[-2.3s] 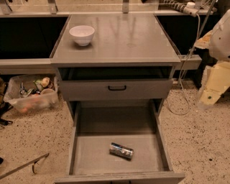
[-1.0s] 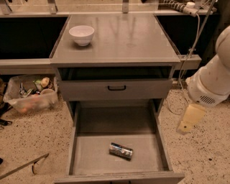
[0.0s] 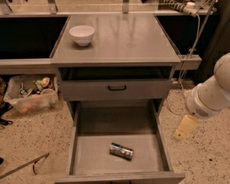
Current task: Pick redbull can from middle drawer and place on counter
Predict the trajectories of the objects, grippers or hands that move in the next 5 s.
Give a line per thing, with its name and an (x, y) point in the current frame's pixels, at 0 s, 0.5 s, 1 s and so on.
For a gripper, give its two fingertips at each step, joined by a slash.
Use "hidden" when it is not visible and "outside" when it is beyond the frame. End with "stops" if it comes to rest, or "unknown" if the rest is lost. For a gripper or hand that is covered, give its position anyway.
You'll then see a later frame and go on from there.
robot gripper: (174, 139)/(184, 92) (165, 156)/(173, 110) (151, 171)/(155, 126) (148, 171)/(152, 126) (138, 171)/(143, 128) (126, 165)/(136, 125) (120, 157)/(135, 123) (120, 158)/(134, 124) (115, 161)/(129, 126) (108, 164)/(121, 130) (103, 166)/(118, 133)

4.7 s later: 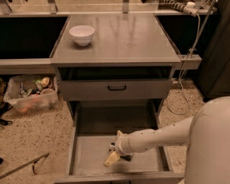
redbull can: (121, 151) (121, 151) (121, 151) (121, 151) (121, 151) (121, 151) (120, 151) (120, 150) (119, 147) (116, 131) (113, 119)
robot gripper: (105, 165)/(119, 131) (103, 163)/(118, 132) (106, 159)/(123, 131) (110, 158)/(127, 132) (112, 162)/(131, 137) (114, 158)/(127, 140) (116, 152)/(122, 144) (116, 151)/(122, 143) (115, 148)/(121, 139) (111, 133)/(116, 123) (107, 120)/(111, 111)

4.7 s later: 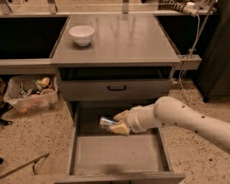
redbull can: (115, 126) (112, 116) (109, 106) (100, 81) (92, 49) (97, 22) (103, 23) (111, 34) (116, 41) (117, 42) (118, 42)
robot gripper: (110, 128)/(114, 118) (106, 116)/(110, 107) (102, 105)/(105, 96) (92, 79)/(94, 70) (83, 46)/(86, 35) (87, 19)/(89, 10) (94, 20)/(96, 13) (103, 31)/(106, 25) (110, 38)/(112, 32) (113, 39)/(115, 34) (113, 44)/(118, 31)

